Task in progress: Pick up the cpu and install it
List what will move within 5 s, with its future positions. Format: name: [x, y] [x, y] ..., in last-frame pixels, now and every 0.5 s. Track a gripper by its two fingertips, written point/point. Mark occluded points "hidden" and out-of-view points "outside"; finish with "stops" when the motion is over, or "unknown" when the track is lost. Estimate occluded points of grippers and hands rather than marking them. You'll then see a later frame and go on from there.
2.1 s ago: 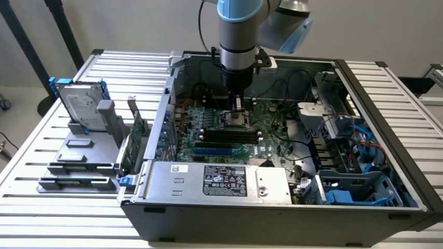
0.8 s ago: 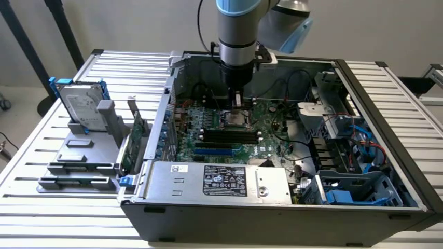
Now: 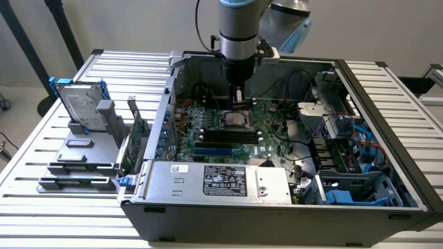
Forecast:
gripper: [235, 110]/[235, 110] [236, 110]/[236, 110] [240, 109]/[240, 109] [246, 107]/[246, 106] [254, 104]/[254, 104] [262, 103]/[262, 103] [271, 103]/[271, 103] [275, 104]/[275, 104] [274, 107]/[274, 106] [271, 109]/[271, 109] [269, 109]/[269, 109]

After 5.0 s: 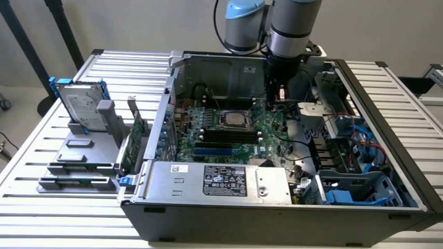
metal CPU socket load plate: [256, 114] [254, 113] [251, 112] [248, 111] [240, 115] stops
gripper: [269, 109]/[269, 109] [266, 108]/[266, 108] [261, 108]/[261, 108] [256, 108]/[256, 108] [251, 108]/[251, 108] [248, 108]/[248, 107] [242, 108]/[242, 108] [236, 109]/[236, 108] [230, 109]/[230, 108] [227, 108]/[227, 108] [223, 109]/[223, 108]

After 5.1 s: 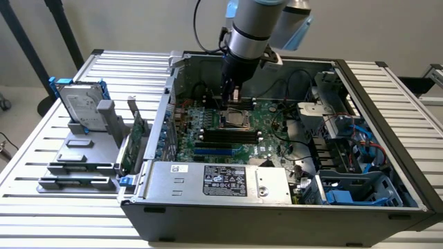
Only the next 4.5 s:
gripper: [223, 109]/[223, 109] [222, 111]/[222, 111] [222, 112]/[222, 112] [222, 113]/[222, 113] [222, 115]/[222, 114] [222, 115]/[222, 115] stops

